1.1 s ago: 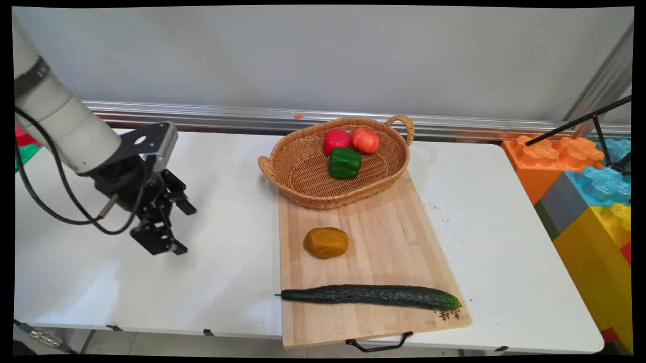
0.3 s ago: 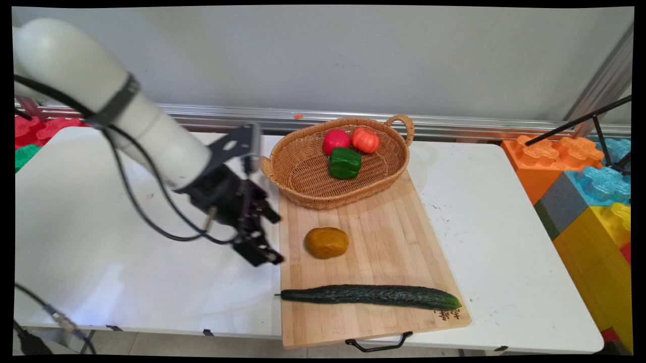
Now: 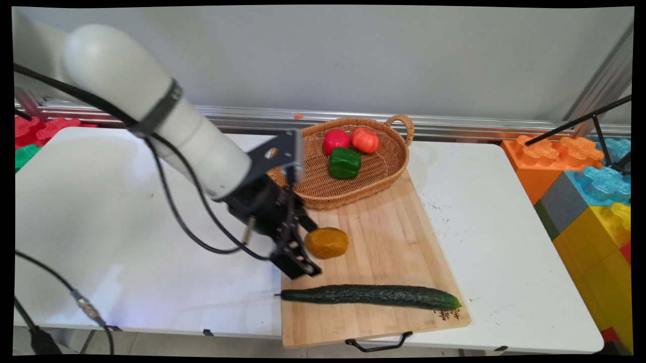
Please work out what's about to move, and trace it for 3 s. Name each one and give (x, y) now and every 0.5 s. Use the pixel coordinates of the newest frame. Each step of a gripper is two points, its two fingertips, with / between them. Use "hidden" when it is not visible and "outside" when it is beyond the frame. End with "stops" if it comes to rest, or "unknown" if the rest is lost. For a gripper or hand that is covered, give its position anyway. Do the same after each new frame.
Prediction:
green cucumber: (370, 296) (370, 296) (370, 296) (370, 295) (374, 286) (376, 242) (375, 177)
robot gripper: (319, 272)/(316, 228) (356, 293)/(353, 246) (371, 306)/(367, 259) (378, 308)/(375, 273) (386, 296)/(382, 274) (388, 252)/(384, 232) (387, 185)/(382, 167)

